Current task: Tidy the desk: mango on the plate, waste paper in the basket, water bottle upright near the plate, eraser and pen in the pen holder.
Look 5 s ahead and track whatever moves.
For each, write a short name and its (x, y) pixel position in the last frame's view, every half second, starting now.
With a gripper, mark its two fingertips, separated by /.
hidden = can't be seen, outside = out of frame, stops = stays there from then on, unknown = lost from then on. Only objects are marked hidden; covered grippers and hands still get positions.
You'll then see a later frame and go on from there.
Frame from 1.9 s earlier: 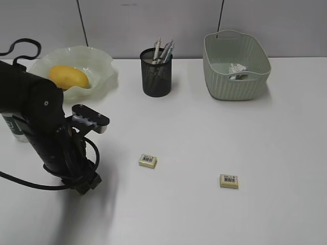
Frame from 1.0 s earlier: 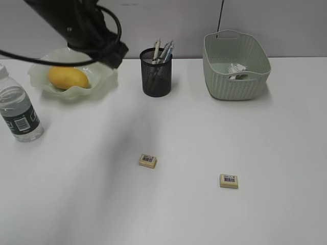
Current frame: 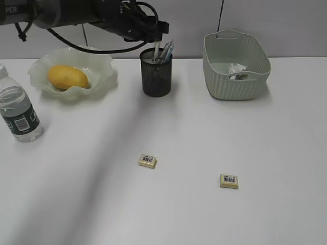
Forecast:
robot's left gripper: (148, 35)/(160, 35) (149, 44)/(161, 45) (146, 44)/(164, 46) (118, 32)/(139, 38) (80, 24)/(102, 30) (13, 62)/(37, 71) outside outside stops
robot's right gripper: outside outside outside outside outside outside outside outside outside (249, 151)/(285, 149) (217, 161)/(247, 162)

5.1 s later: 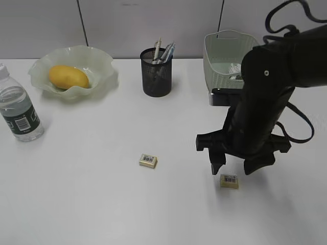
yellow eraser with barcode: (229, 181) (229, 181) (228, 181) (227, 180) (204, 102) (166, 42) (162, 51) hidden hidden hidden hidden
robot's right gripper: (216, 168)/(246, 168) (211, 177)/(239, 177) (211, 185)/(239, 186) (218, 183)/(234, 183) (201, 117)/(217, 116) (160, 41)/(175, 41) (156, 54)/(169, 52) (151, 48)/(163, 47) (149, 53)/(171, 49) (158, 51)/(182, 44) (199, 40)/(226, 27)

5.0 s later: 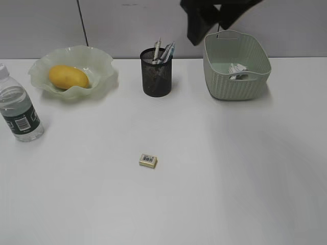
yellow eraser with barcode: (148, 161) (148, 161) (148, 161) (148, 161) (148, 161) (148, 161) (148, 161) (144, 160) (141, 154) (132, 59) (140, 43)
robot's left gripper: outside outside outside (100, 96)/(122, 111) (126, 138)/(150, 150) (130, 143)/(156, 149) (134, 151)/(158, 157) (137, 156)/(154, 160) (135, 149)/(149, 153) (125, 54)/(140, 54) (138, 29)/(151, 26)
robot's right gripper: (199, 40)/(226, 27) outside outside outside outside outside outside outside outside stops

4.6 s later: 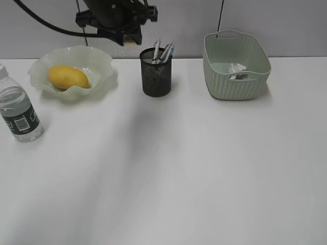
yellow eraser with barcode: (130, 40) (142, 44) (151, 46) hidden hidden hidden hidden hidden hidden hidden hidden
robot's left gripper: (122, 38)/(136, 37) (142, 33)/(154, 30) (149, 43)/(161, 40) (145, 43)/(165, 38) (105, 24)/(130, 26) outside outside stops

